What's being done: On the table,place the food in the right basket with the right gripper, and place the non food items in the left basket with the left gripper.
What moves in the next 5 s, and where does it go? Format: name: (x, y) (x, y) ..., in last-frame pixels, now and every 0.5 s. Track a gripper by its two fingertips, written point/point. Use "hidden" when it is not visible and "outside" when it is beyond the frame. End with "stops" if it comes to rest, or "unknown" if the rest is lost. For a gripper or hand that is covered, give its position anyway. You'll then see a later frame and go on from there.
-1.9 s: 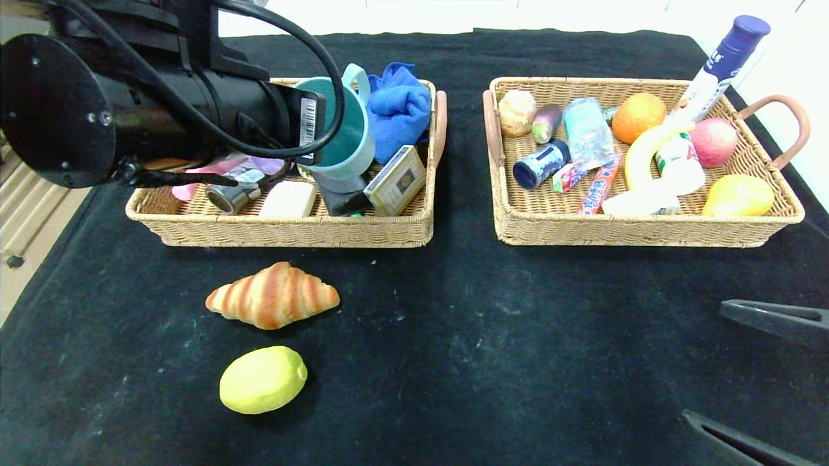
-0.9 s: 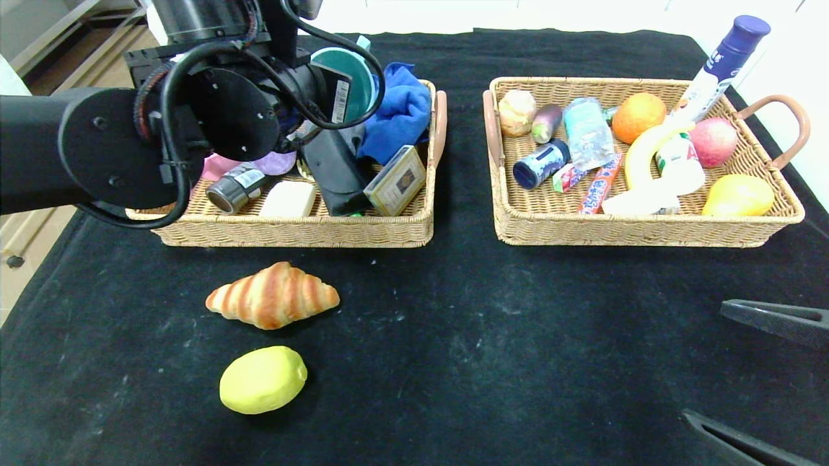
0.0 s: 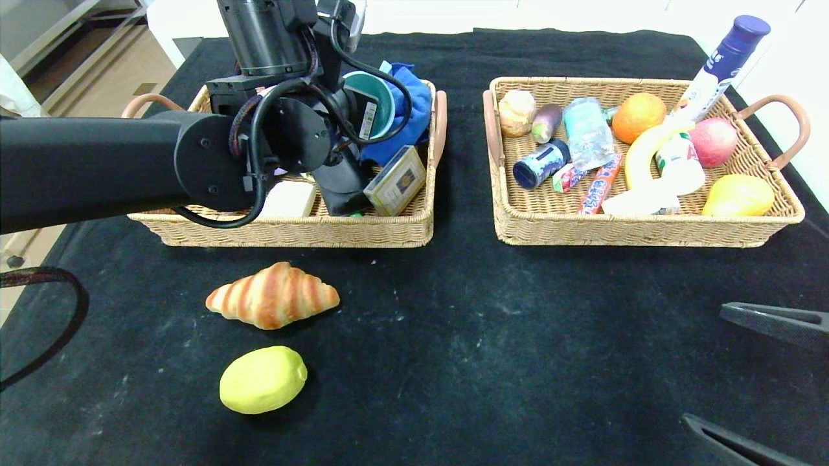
teal mug: (364, 106) (363, 123) (362, 129) stops
robot's left gripper: (335, 87)/(341, 90) (321, 86)/(358, 100) (313, 101)/(373, 126) (292, 129)/(364, 161) (263, 158)/(345, 192) (224, 210)/(315, 231) (200, 274)/(295, 270) (201, 352)/(291, 349) (208, 369)/(295, 366) (218, 375)/(303, 373) (228, 379)/(311, 378)
robot's right gripper: (689, 414)/(726, 311) (689, 417)/(726, 313) (691, 417)/(727, 312) (692, 422)/(727, 315) (687, 426)/(723, 319) (684, 433)/(719, 323) (680, 438)/(714, 328) (677, 443)/(710, 332) (673, 450)/(705, 337) (670, 452)/(702, 340) (669, 455)/(700, 342)

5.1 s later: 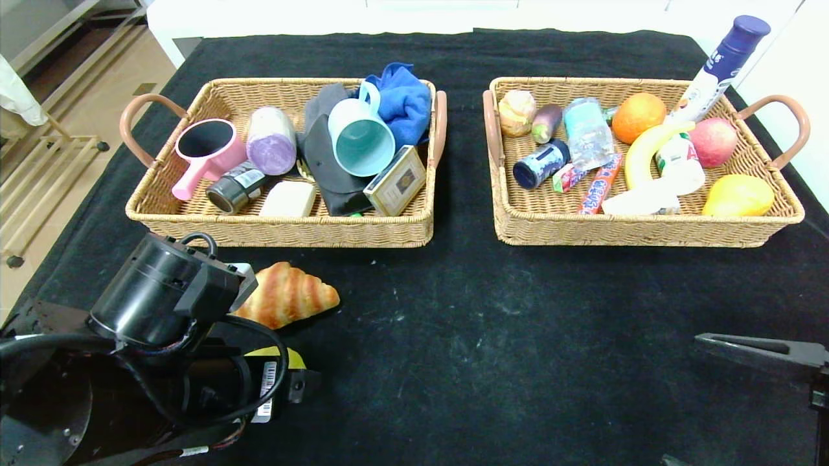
yellow lemon: (263, 379) (272, 373) (272, 373) (333, 357) (394, 340) hidden hidden hidden hidden hidden hidden
robot's left gripper: (229, 380)/(312, 378) (247, 376)/(307, 375) (247, 378)/(306, 378) (281, 353)/(340, 360) (378, 334)/(440, 349) (447, 328)/(508, 352) (504, 306)/(565, 336) (527, 309)/(583, 338) (533, 312)/(587, 342) (527, 310)/(595, 347) (513, 299)/(590, 340)
robot's right gripper: (669, 455)/(700, 342) (669, 455)/(700, 342) (669, 455)/(700, 342) (682, 414)/(720, 312) (701, 367)/(747, 279) (760, 335)/(804, 249) (804, 333)/outside (825, 334)/outside (816, 337)/outside (816, 337)/outside outside

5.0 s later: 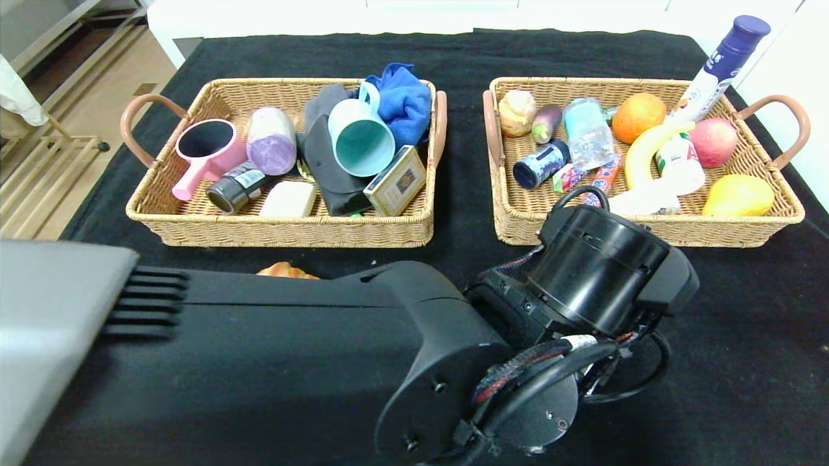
croissant: (272, 296) (272, 296) (272, 296) (272, 296) (272, 296) (272, 296) (273, 297) (274, 298) (276, 299) (283, 298) (292, 297)
robot's left gripper: (513, 299)/(590, 340) (437, 296)/(507, 361) (306, 276)/(358, 348) (248, 267)/(288, 342) (239, 259)/(275, 330) (252, 263)/(280, 334) (259, 264)/(287, 332) (266, 275)/(291, 341) (273, 293)/(285, 327) stops
robot's right gripper: outside (826, 351)/outside (762, 368)/(807, 271) (737, 376)/(780, 283) (733, 380)/(776, 285) (732, 382)/(774, 286) (730, 386)/(772, 289) (725, 396)/(766, 295) (724, 398)/(765, 297) (722, 402)/(764, 299) (721, 406)/(762, 302)

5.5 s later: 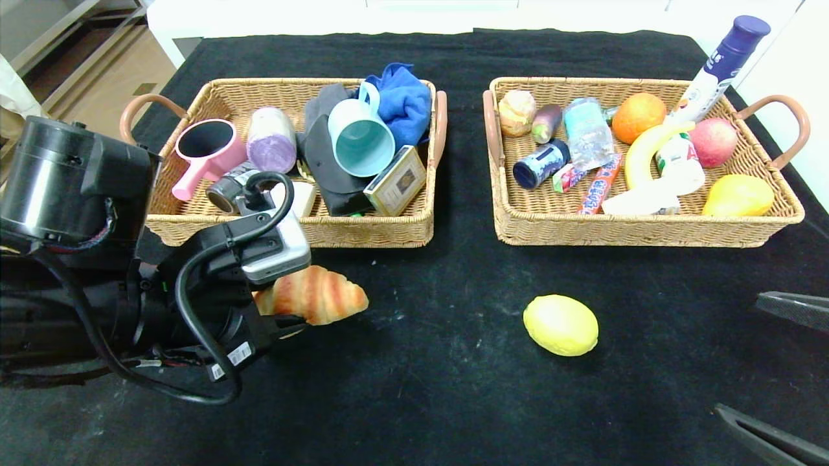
croissant: (302, 296) (389, 292) (435, 297) (479, 304) (490, 294) (480, 307) stops
robot's left gripper: (285, 285)/(298, 318) (360, 282)/(384, 313) (435, 314)/(460, 347) (468, 333)/(492, 366) (471, 295)/(505, 308) (461, 291)/(494, 296) (452, 290)/(495, 295) (439, 288)/(505, 296) (430, 278)/(506, 290) (409, 280)/(499, 310) (346, 329)/(417, 418)
robot's right gripper: (722, 406)/(762, 301) (748, 377)/(797, 277) (807, 324)/outside outside outside outside (824, 323)/outside (822, 325)/outside (818, 328)/outside (779, 330)/outside (705, 342)/(761, 271)

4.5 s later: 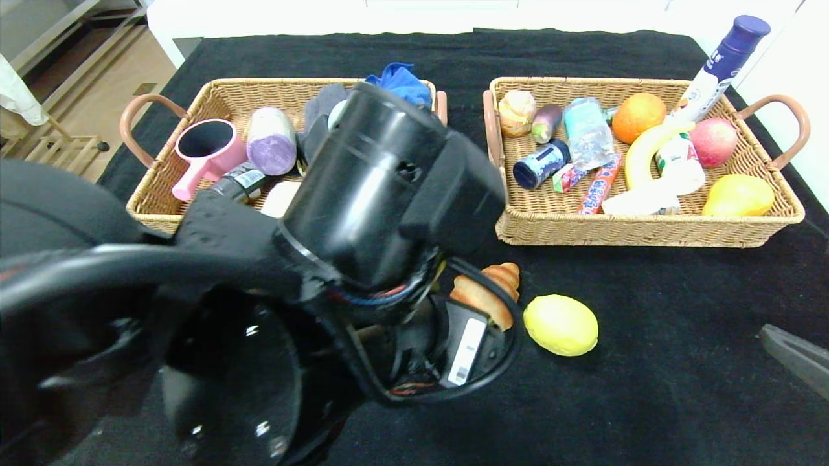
robot's left gripper: (404, 283)/(494, 317) (345, 328)/(415, 421) (300, 303)/(370, 390) (260, 273)/(337, 353) (250, 267)/(329, 347) (244, 265)/(323, 347) (240, 265)/(320, 347) (241, 266)/(320, 350) (242, 269)/(320, 353) stops
robot's right gripper: (773, 330)/outside (700, 344)/(756, 274) (659, 344)/(716, 279) (626, 333)/(695, 281) (607, 319)/(689, 296) (552, 314)/(641, 314) (533, 322)/(619, 322) (532, 307)/(614, 310) (527, 310)/(608, 314) (525, 315)/(605, 318) (523, 319)/(602, 323)

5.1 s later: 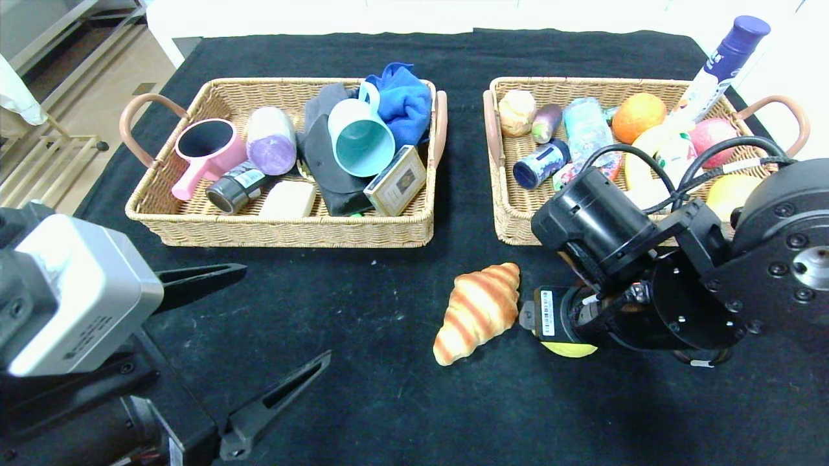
yellow lemon: (567, 328) (567, 328) (577, 316) (587, 303) (597, 270) (610, 214) (632, 167) (640, 150) (644, 151) (646, 155) (641, 168)
robot's left gripper: (245, 273)/(322, 359) (245, 274)/(322, 360) (246, 275)/(322, 361) (246, 275)/(323, 361) (248, 275)/(324, 361) (248, 275)/(324, 360) (254, 280)/(329, 365) (258, 282)/(332, 367) stops
robot's right gripper: (525, 319)/(601, 323) (536, 321)/(593, 325) (536, 323)/(592, 326) (541, 314)/(601, 316) (571, 276)/(634, 270) (575, 196)/(637, 195) (604, 161)/(665, 164) (615, 140)/(674, 144) (626, 144)/(684, 147) (628, 136)/(692, 139) (622, 138)/(696, 142)

